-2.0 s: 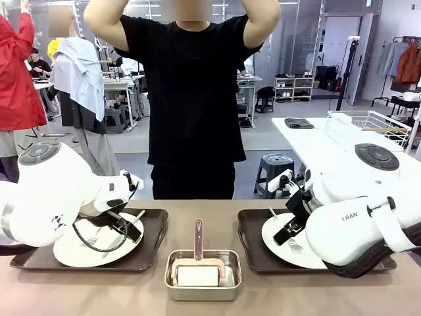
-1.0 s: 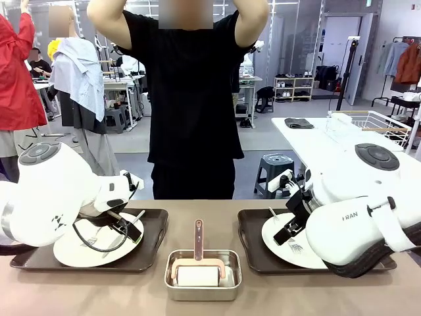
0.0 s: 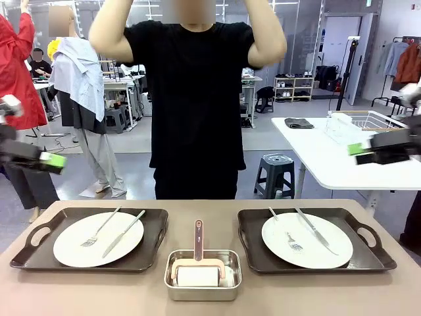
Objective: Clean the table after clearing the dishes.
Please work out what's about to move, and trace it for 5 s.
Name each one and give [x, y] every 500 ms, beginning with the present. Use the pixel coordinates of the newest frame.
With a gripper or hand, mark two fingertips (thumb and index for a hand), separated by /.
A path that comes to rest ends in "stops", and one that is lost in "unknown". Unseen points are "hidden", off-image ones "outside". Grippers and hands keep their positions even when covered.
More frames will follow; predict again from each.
dark brown tray: [93, 239] [93, 239] [93, 239] [93, 239] [93, 239] [93, 239] [99, 235] [160, 206] [223, 177] [287, 153] [300, 145]
white plate: [99, 240] [99, 240] [99, 240] [99, 240] [99, 240] [99, 240] [103, 235] [162, 205] [225, 176] [288, 152] [299, 143]
silver fork: [100, 228] [100, 228] [100, 228] [100, 228] [100, 228] [100, 228] [105, 224] [159, 198] [217, 172] [280, 154] [293, 144]
silver knife: [122, 235] [122, 235] [122, 235] [122, 235] [122, 235] [122, 235] [125, 232] [174, 202] [227, 173] [283, 150] [290, 142]
hand on the left: outside [136, 91]/[132, 83] [162, 186]/[159, 192] [164, 194]/[161, 200] [145, 195]/[141, 200] [78, 192]/[63, 200] [91, 200]/[79, 206] [131, 185]/[121, 193] [178, 170]/[174, 179] [253, 157]/[258, 164] [289, 154]/[293, 157]
hand on the right: outside [247, 112]/[250, 107] [236, 189]/[239, 193] [230, 195]/[234, 199] [237, 191]/[240, 195] [180, 193]/[184, 201] [167, 212]/[174, 219] [204, 185]/[210, 190] [241, 158]/[247, 162] [272, 137]/[277, 139] [270, 134]/[275, 136]
robot's left gripper: [62, 165]/[62, 171] outside outside outside outside outside outside outside outside [14, 137]/[1, 142] [104, 154]/[90, 144]
robot's right gripper: [356, 162]/[349, 152] outside outside outside stops

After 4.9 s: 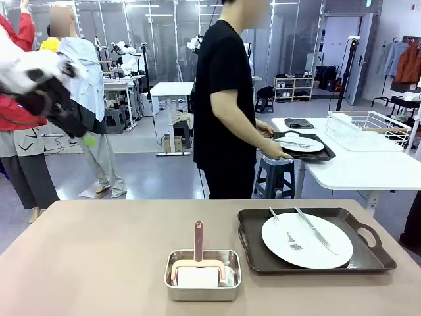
dark brown tray: [299, 145] [305, 142] [311, 139] stops
white plate: [298, 144] [303, 141] [308, 137] stops
silver fork: [292, 145] [298, 141] [303, 138] [305, 137] [306, 137] [306, 137] [312, 127] [317, 110] [318, 92] [315, 89] [312, 90]
silver knife: [289, 142] [295, 139] [300, 136] stops
dark gray cloth: [299, 123] [299, 123] [299, 123] [299, 123] [299, 123] [295, 123] [300, 110] [308, 98] [314, 91] [313, 92] [308, 91]
hand on the left: [287, 155]/[292, 158] [296, 149]/[298, 154] [305, 143]/[304, 149] [304, 145]/[300, 151] [309, 138]/[305, 144] [309, 133]/[306, 139] [313, 126]/[310, 131] [317, 110]/[314, 115] [316, 92]/[314, 98] [307, 94]/[309, 99] [308, 92]/[309, 98]
hand on the right: [270, 134]/[275, 136] outside outside outside [295, 120]/[299, 120] outside [294, 93]/[299, 93] [295, 91]/[301, 91] [297, 89]/[306, 88] [299, 91]/[308, 90] outside
robot's left gripper: [93, 145]/[78, 136] [125, 177]/[113, 165] [122, 175]/[111, 163] [150, 184]/[154, 168] [178, 188]/[186, 177] [191, 201]/[194, 193] [198, 221]/[199, 215] [198, 235]/[201, 231] [196, 238]/[200, 237] stops

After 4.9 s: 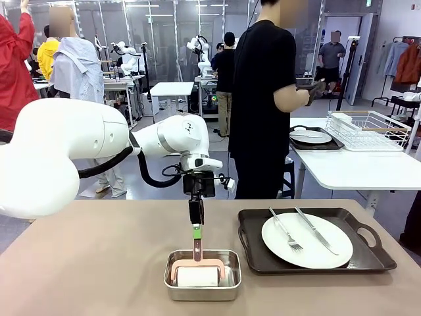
silver fork: [314, 89] [307, 94] [329, 107] [343, 115] hidden hidden hidden hidden hidden hidden hidden
silver knife: [301, 136] [301, 136] [301, 136] [302, 136] [305, 127] [309, 106] [312, 85] [309, 85] [305, 85] [313, 85] [336, 102]
pink lint roller: [197, 261] [200, 239] [165, 225] [140, 223] [137, 233] [140, 235] [142, 237] [135, 241] [107, 241] [77, 241] [53, 235]
dark gray cloth: [310, 92] [297, 90] [294, 98] [291, 102] hidden hidden [312, 81] [307, 89] [305, 90] [304, 90] [300, 98]
hand on the left: [307, 92]/[309, 97] [309, 95]/[311, 101] [329, 103]/[329, 109] [329, 118]/[326, 122] [310, 126]/[307, 128] [311, 105]/[310, 109] [312, 85]/[313, 91] [302, 90]/[304, 96] [300, 92]/[302, 98] [310, 91]/[313, 97] [338, 100]/[337, 106]
robot's left gripper: [199, 239]/[200, 239] [202, 217]/[202, 217] [171, 177]/[167, 177] [124, 210]/[119, 212] [122, 216]/[117, 217] [121, 211]/[116, 215] [129, 221]/[125, 225] [120, 230]/[116, 235] [94, 232]/[91, 236] [57, 232]/[53, 237] [29, 228]/[25, 233]

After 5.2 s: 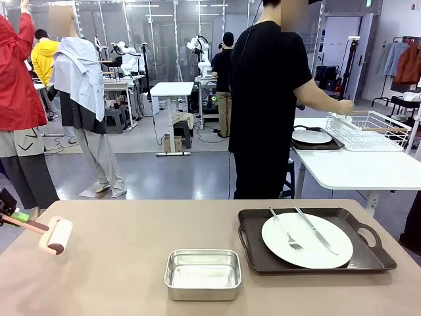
white plate: [310, 136] [310, 133] [311, 130] [311, 124] [309, 116] [313, 115] [319, 109] [314, 106] [357, 89] [370, 95] [377, 107]
pink lint roller: [45, 232] [46, 224] [47, 217] [52, 212] [105, 213] [150, 206] [181, 214] [189, 224] [205, 233] [208, 239] [207, 245]
dark gray cloth: [297, 103] [301, 103] [304, 102] [305, 106] [314, 113] [313, 104] [313, 103] [320, 93] hidden hidden hidden
hand on the left: [352, 105]/[349, 113] [339, 113]/[336, 120] [326, 120]/[324, 127] [315, 119]/[315, 126] [310, 111]/[308, 118] [312, 111]/[307, 118] [317, 105]/[312, 113] [313, 103]/[309, 110] [352, 88]/[347, 97] [359, 97]/[354, 106] [357, 112]/[353, 120]
robot's left gripper: [23, 221]/[18, 226] [23, 198]/[19, 202] [24, 200]/[20, 205] [26, 199]/[21, 204] [90, 186]/[85, 186] [149, 182]/[146, 179] [187, 189]/[185, 185] [192, 204]/[192, 200] [208, 211]/[209, 207] [209, 222]/[209, 219] [203, 228]/[203, 225]

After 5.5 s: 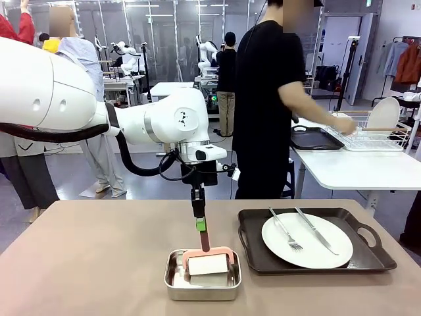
hand on the left: [356, 127]/[351, 134] [261, 162]/[266, 167] [272, 160]/[278, 163] [270, 162]/[276, 165] [259, 163]/[263, 166] [242, 164]/[237, 169] [180, 175]/[177, 180] [176, 177]/[173, 182] [185, 185]/[182, 191] [189, 192]/[186, 199] [186, 196]/[182, 203]
hand on the right: outside [286, 123]/[292, 118] outside outside outside [268, 153]/[270, 158] [244, 170]/[245, 176] [242, 182]/[244, 187] [251, 194]/[253, 198] [256, 197]/[260, 201] [259, 199]/[264, 203]
robot's left gripper: [202, 229]/[202, 226] [203, 229]/[203, 226] [207, 231]/[207, 229] [208, 230]/[207, 224] [209, 224]/[208, 215] [209, 224]/[208, 213] [209, 224]/[209, 214] [190, 162]/[188, 164] [72, 140]/[87, 152] outside outside

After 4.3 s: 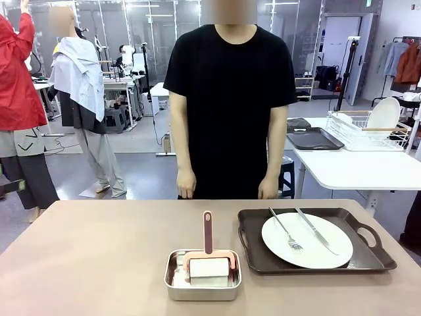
dark brown tray: [312, 240] [312, 240] [312, 240] [311, 240] [293, 228] [266, 199] [272, 166] [285, 145] [296, 142] [308, 139] [314, 137]
white plate: [307, 240] [307, 240] [307, 240] [306, 240] [291, 227] [267, 197] [274, 164] [283, 144] hidden hidden [313, 136]
silver fork: [286, 230] [286, 230] [286, 230] [286, 230] [271, 220] [250, 194] [261, 164] [272, 147] hidden hidden [308, 138]
silver knife: [316, 232] [316, 232] [315, 231] [315, 231] [297, 217] [269, 189] [270, 158] [276, 140] hidden hidden hidden
hand on the left: [194, 191]/[191, 198] [182, 194]/[179, 200] [205, 201]/[200, 212] [236, 209]/[230, 225] [228, 209]/[225, 222] [212, 189]/[214, 201] [235, 168]/[233, 176] [261, 153]/[256, 158] [278, 145]/[275, 151] [295, 137]/[294, 144] outside
hand on the right: [259, 197]/[263, 201] [252, 197]/[255, 202] [285, 203]/[292, 206] [329, 210]/[340, 210] [312, 198]/[324, 199] [274, 172]/[283, 173] [263, 147]/[269, 149] [262, 134]/[266, 136] outside outside outside
robot's left gripper: outside/[17, 186] outside outside stops
robot's right gripper: outside outside outside outside outside outside outside [327, 155]/[312, 150] [292, 187]/[279, 191] [295, 186]/[282, 190] [292, 184]/[280, 190]

